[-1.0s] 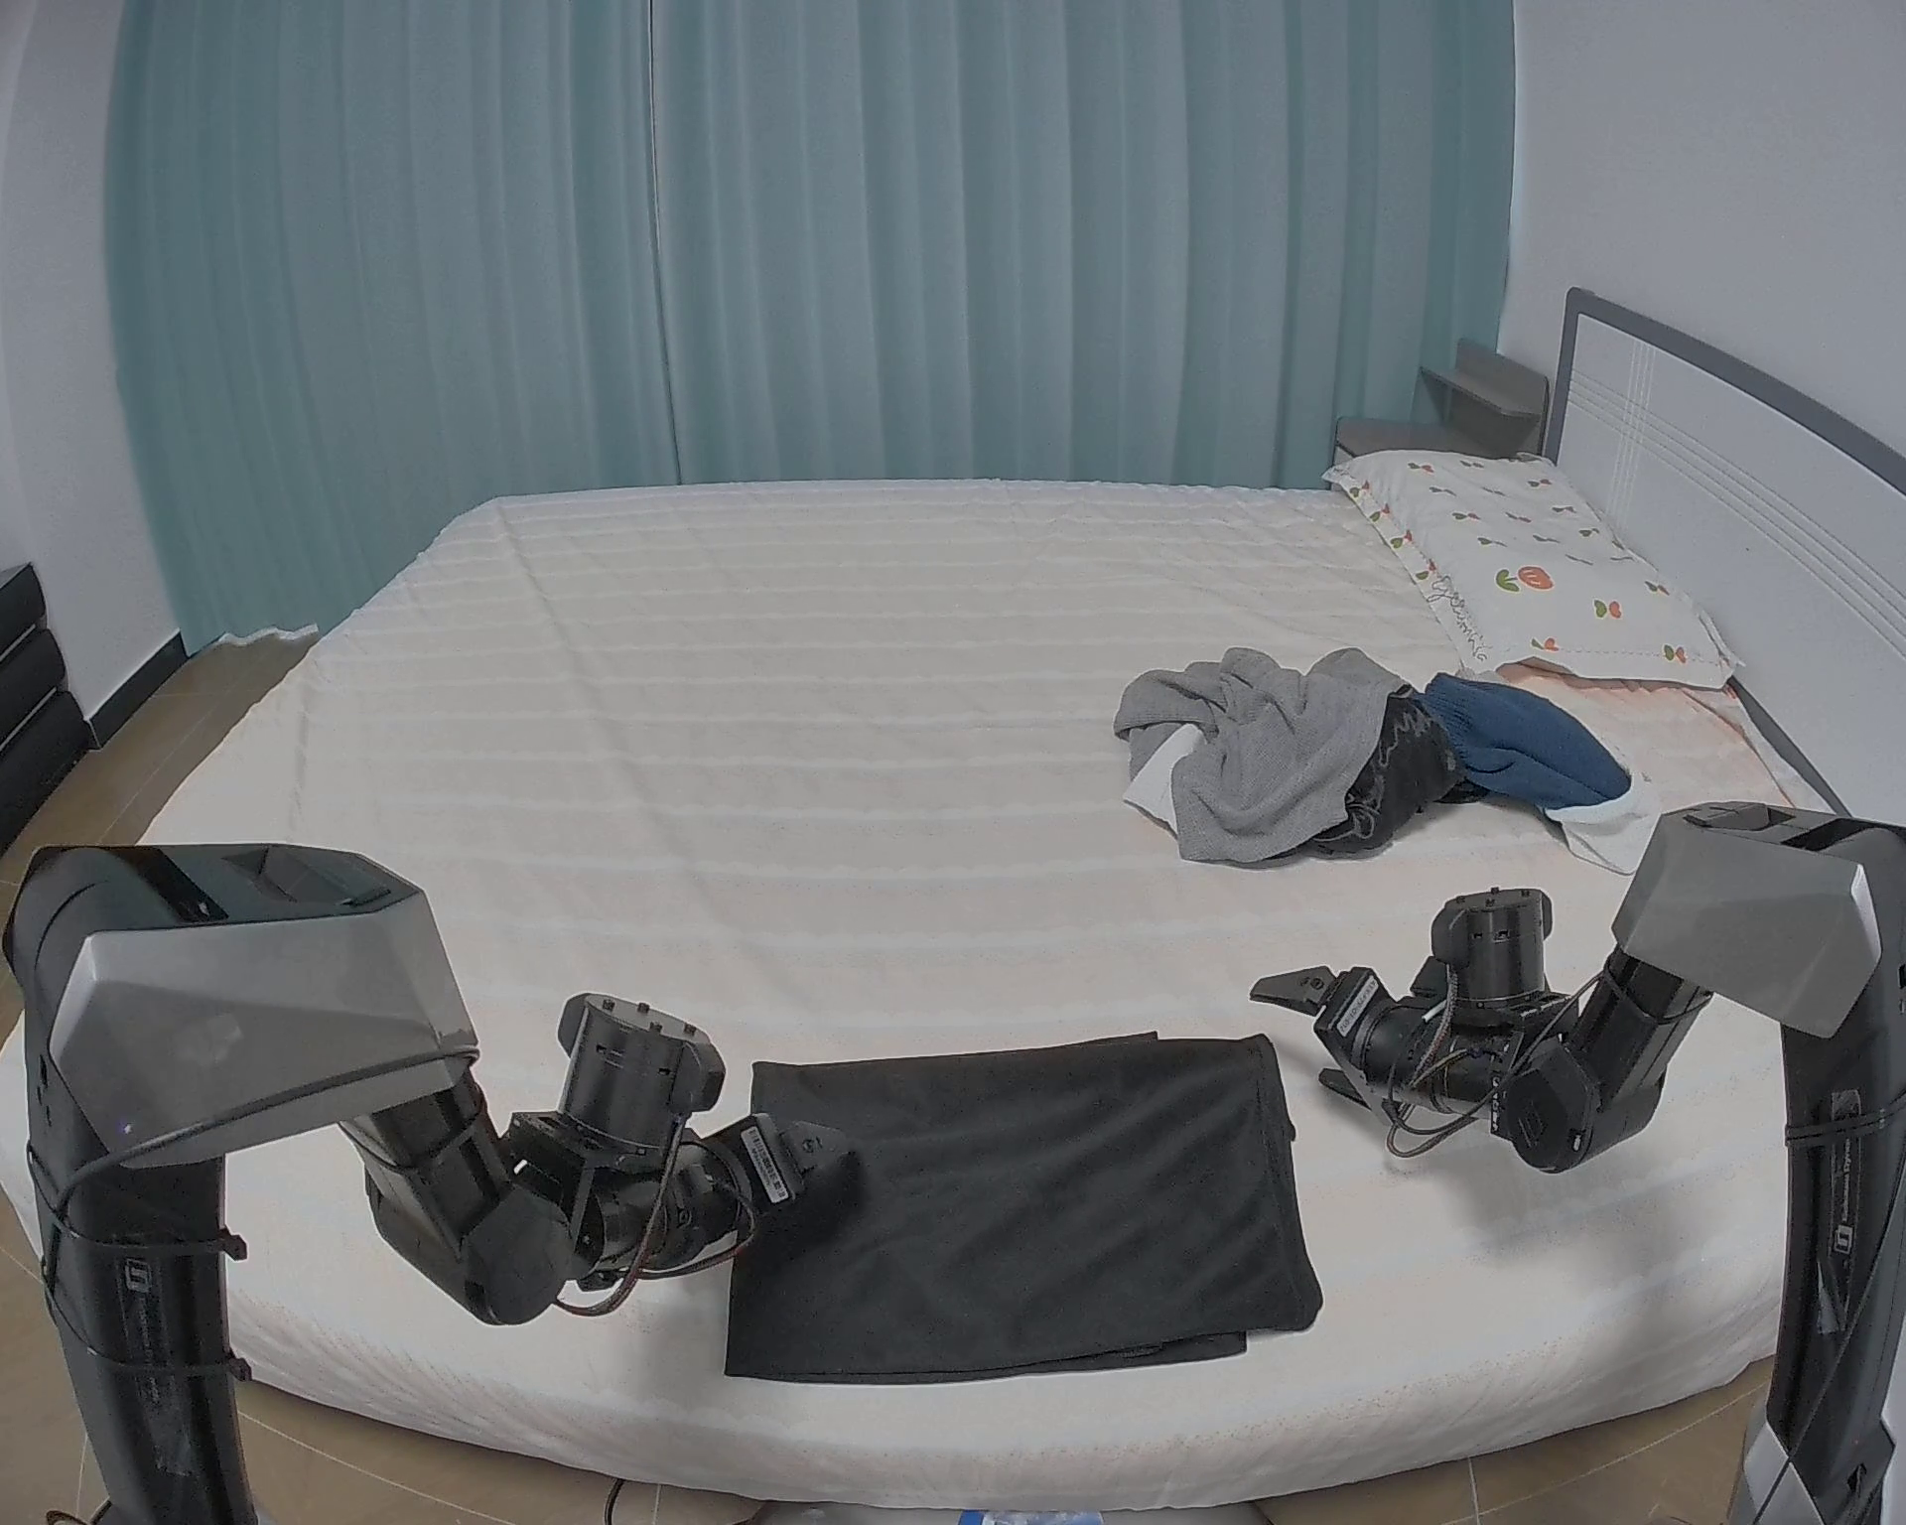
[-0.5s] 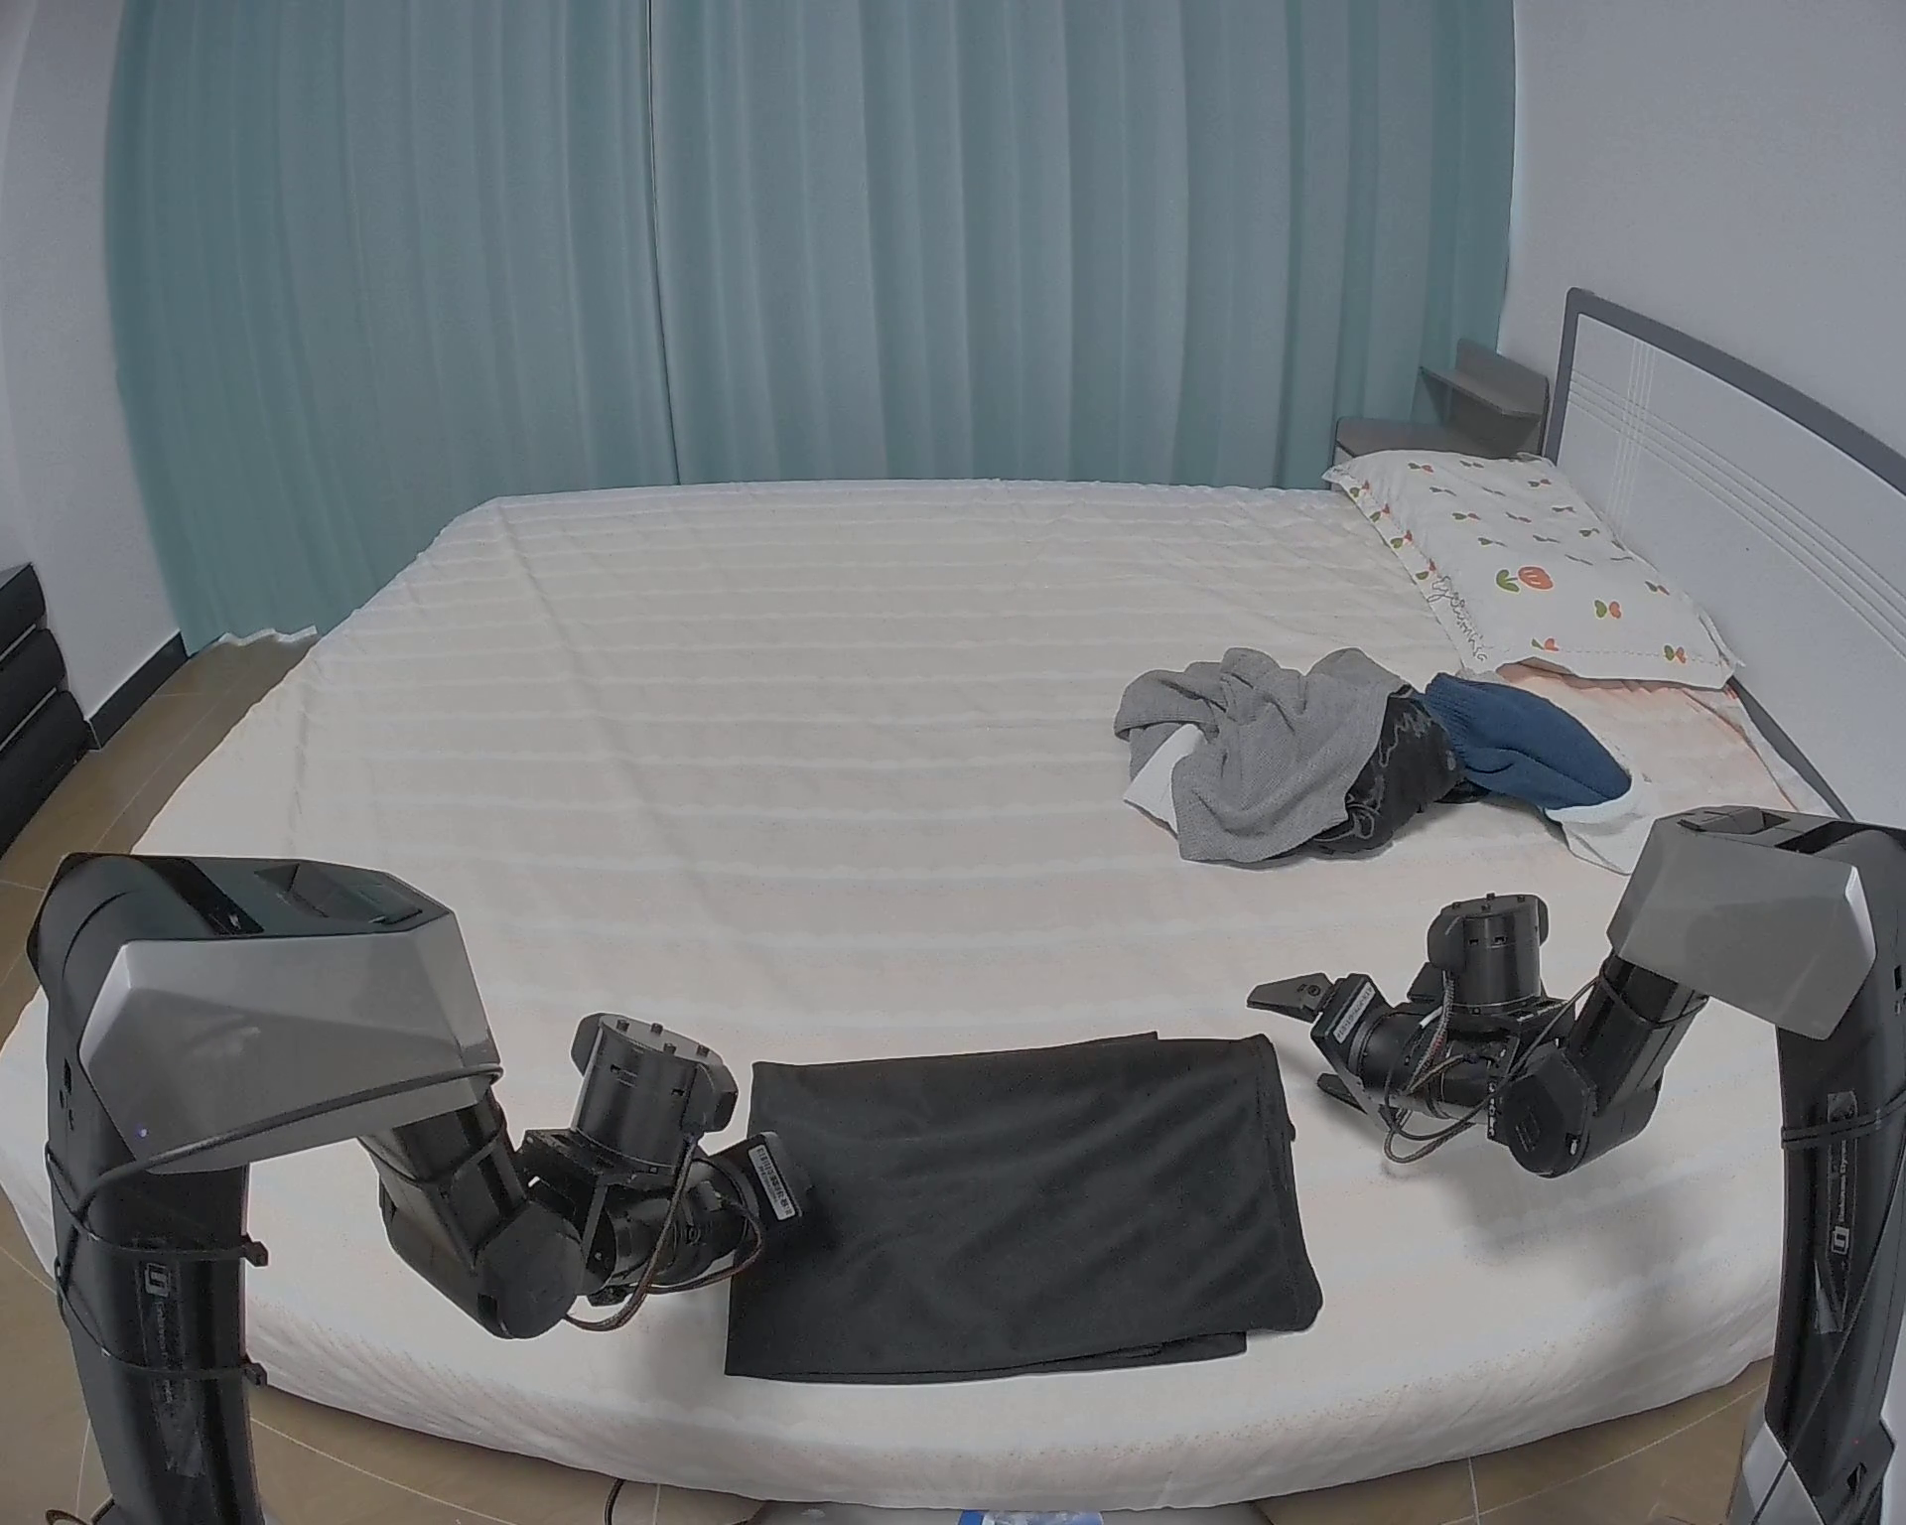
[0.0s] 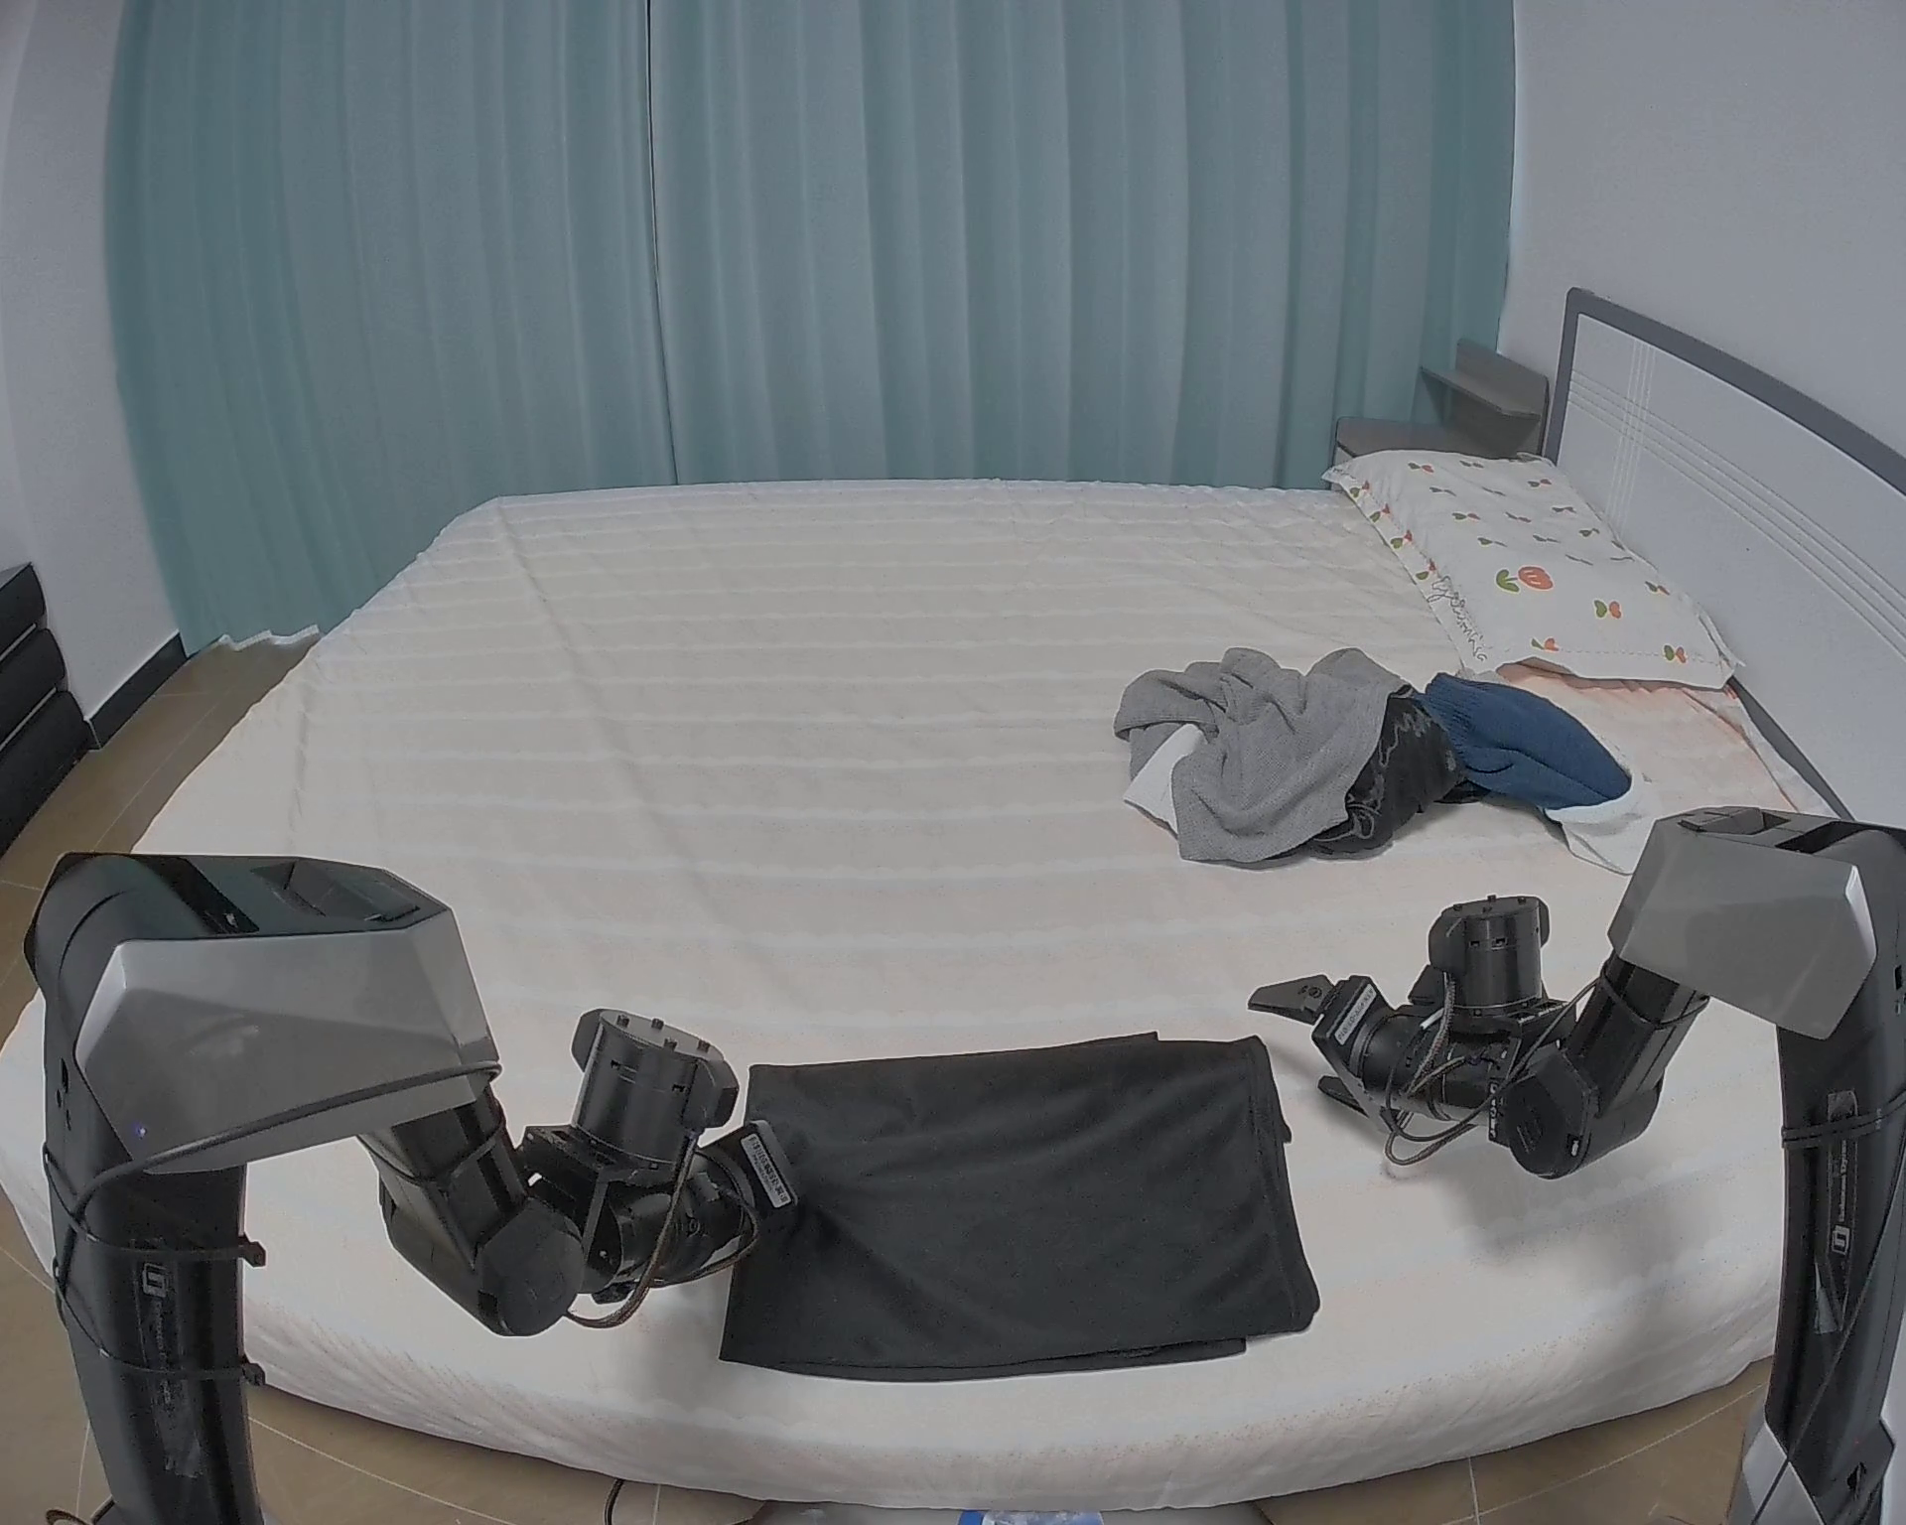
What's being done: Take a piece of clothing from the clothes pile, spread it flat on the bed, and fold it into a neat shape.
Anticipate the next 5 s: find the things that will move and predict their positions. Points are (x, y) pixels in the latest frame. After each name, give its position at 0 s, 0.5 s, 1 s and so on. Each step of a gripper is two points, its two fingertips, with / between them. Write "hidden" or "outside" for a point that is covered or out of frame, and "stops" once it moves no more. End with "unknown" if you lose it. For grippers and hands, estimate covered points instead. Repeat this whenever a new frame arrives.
black folded garment: (1016, 1209) (1012, 1209) (1001, 1212) (990, 1214) (983, 1218) (983, 1226) stops
robot's left gripper: (764, 1181)/(771, 1177) (758, 1176)/(765, 1172) (740, 1162)/(747, 1158) (724, 1167)/(730, 1163) (705, 1165)/(712, 1161) (699, 1172)/(706, 1168) (705, 1193)/(712, 1189) (659, 1229)/(782, 1169) (591, 1128)/(706, 1056) (414, 924)/(534, 835) (121, 863)/(227, 765)
robot's right gripper: (1260, 987)/(1324, 1071) (1261, 987)/(1325, 1071) (1260, 985)/(1324, 1070) (1259, 986)/(1323, 1071) (1260, 990)/(1324, 1075) (1260, 989)/(1324, 1074) (1260, 992)/(1324, 1077) (1261, 995)/(1326, 1079) (1308, 959)/(1374, 1046) (1472, 878)/(1553, 951) (1692, 924)/(1775, 942)

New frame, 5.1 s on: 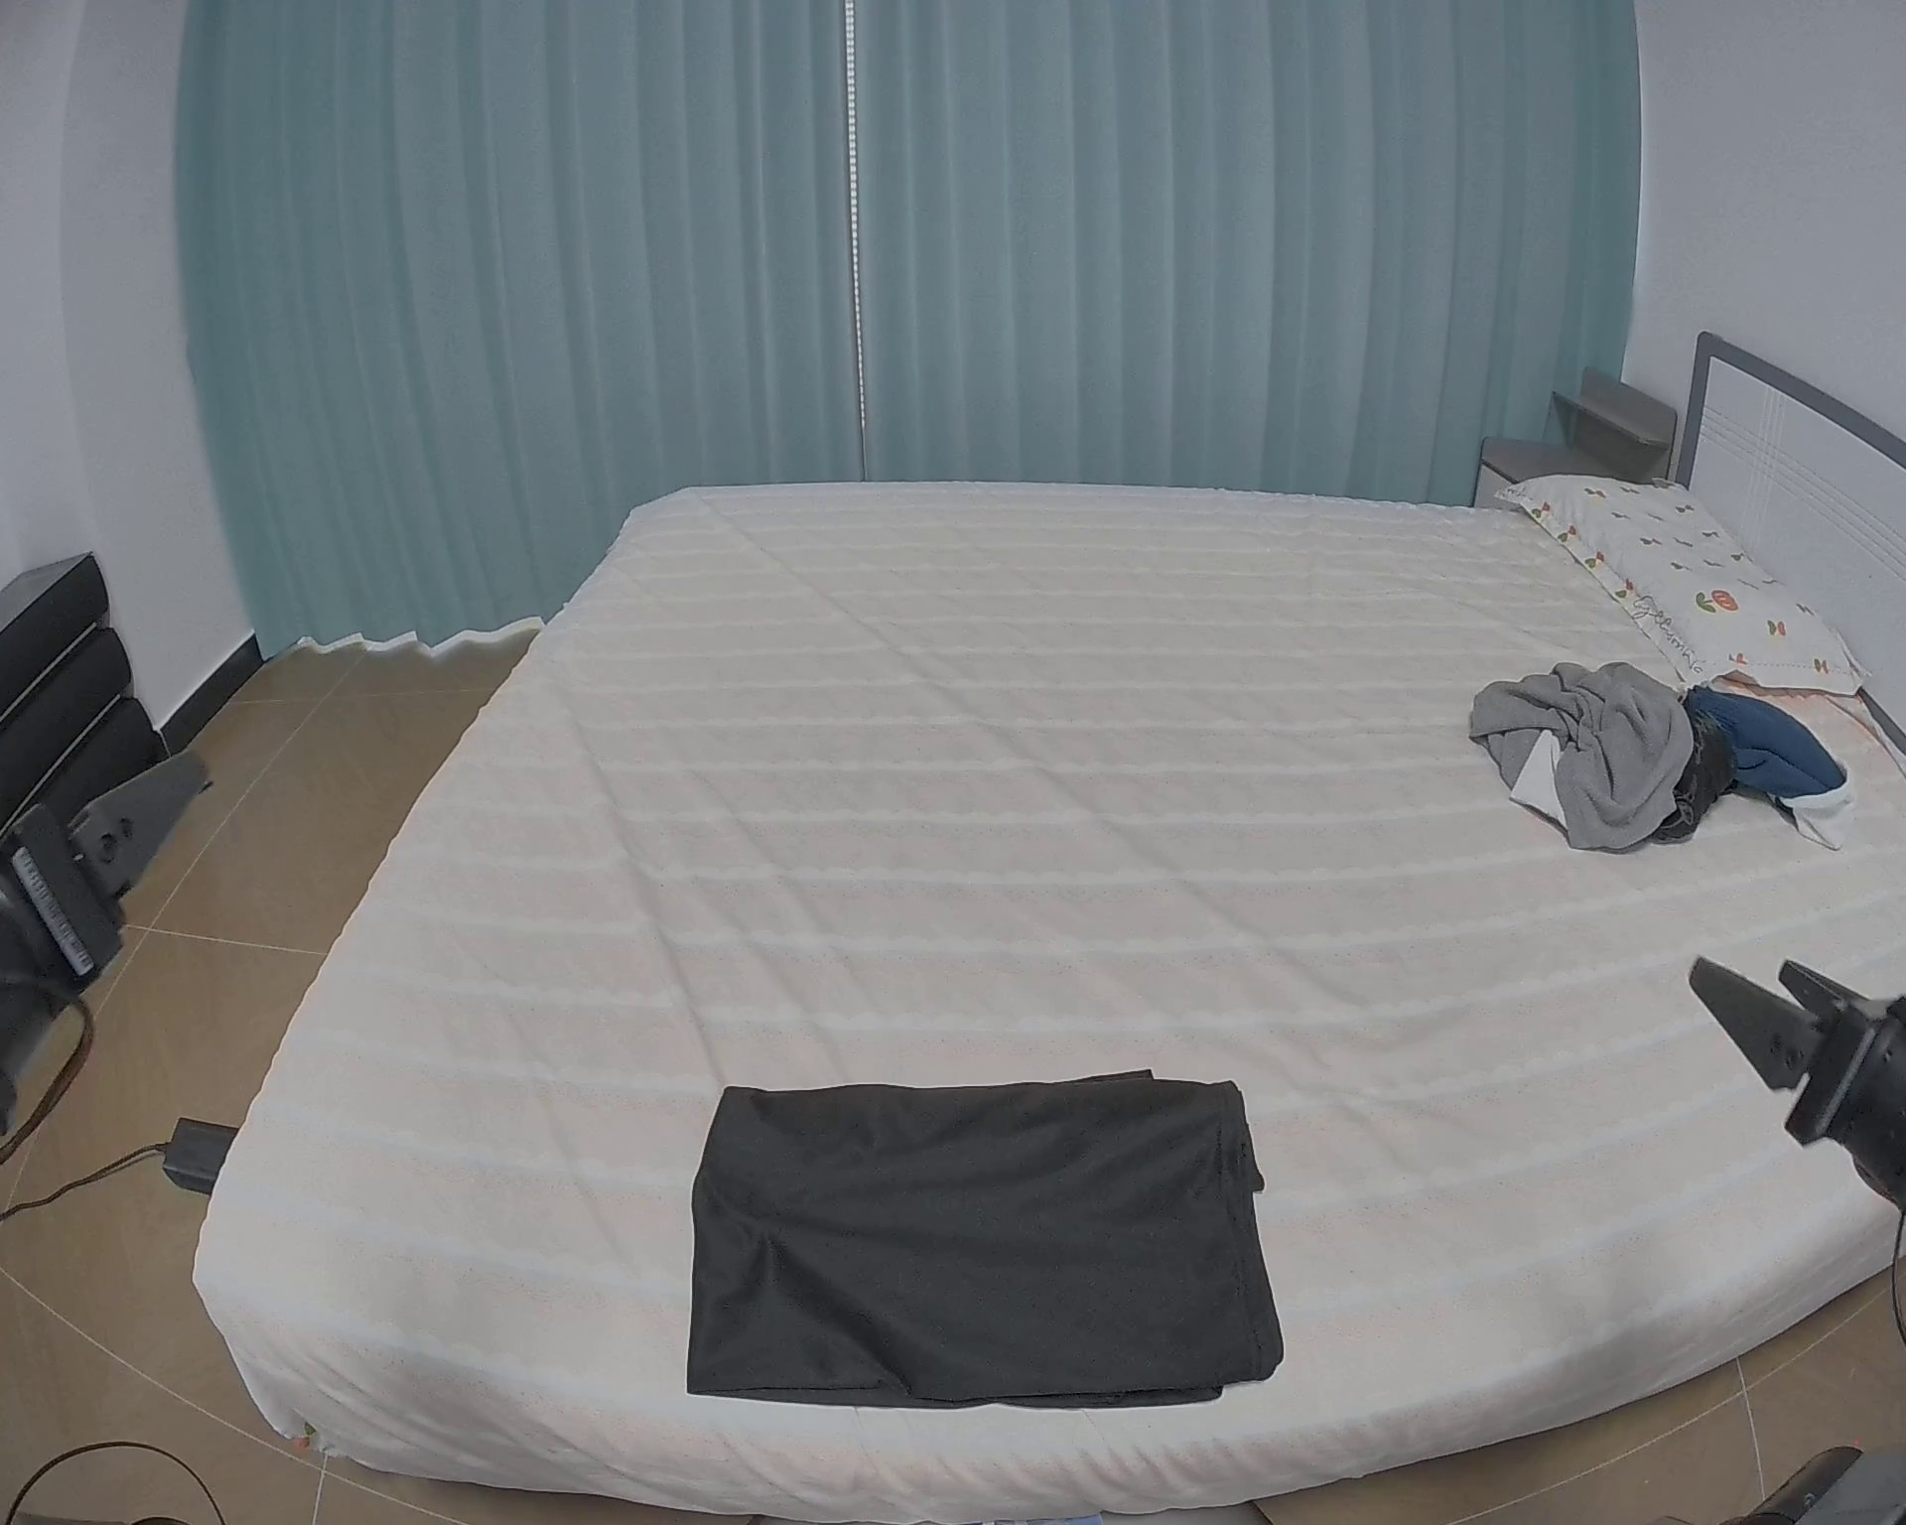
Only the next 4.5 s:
robot's left gripper: (68, 874)/(166, 781) outside outside outside outside (2, 1217)/(106, 1245) (18, 1252)/(115, 1259) (73, 1260)/(199, 1319) (92, 1271)/(226, 1343) (92, 1271)/(224, 1341)
robot's right gripper: (1723, 982)/(1806, 979) (1843, 1186)/outside (1889, 1226)/outside outside outside (1845, 1229)/outside (1847, 1224)/outside (1832, 1237)/outside (1789, 1282)/(1889, 1218) (1786, 1286)/(1888, 1214)

